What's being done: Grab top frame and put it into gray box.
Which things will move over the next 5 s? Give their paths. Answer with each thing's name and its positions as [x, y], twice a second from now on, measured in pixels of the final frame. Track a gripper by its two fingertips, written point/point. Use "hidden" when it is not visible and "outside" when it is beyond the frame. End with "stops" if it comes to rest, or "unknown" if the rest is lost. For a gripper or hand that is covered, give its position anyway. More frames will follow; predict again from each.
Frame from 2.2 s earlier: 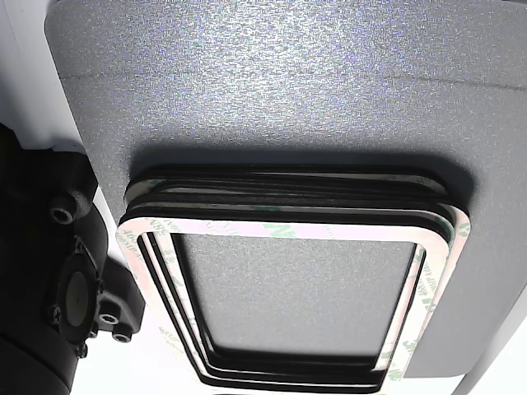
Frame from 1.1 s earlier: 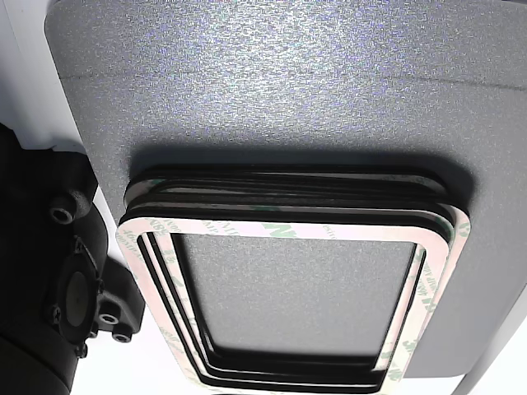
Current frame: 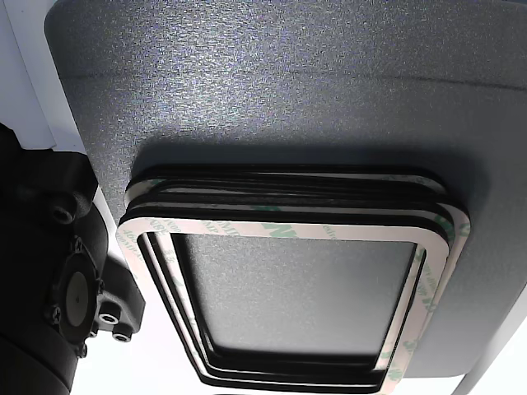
rectangular frame with adhesive backing: [285, 306] [285, 306] [285, 306] [285, 306] [285, 306] [285, 306] [285, 306] [282, 303] [279, 300] [323, 358] hidden
black robot gripper: outside outside [346, 373]/[436, 388] [362, 353]/[440, 363] [382, 328]/[445, 332] [395, 310]/[449, 311] [398, 303]/[449, 304] [400, 299]/[442, 300] [402, 295]/[432, 297] outside outside

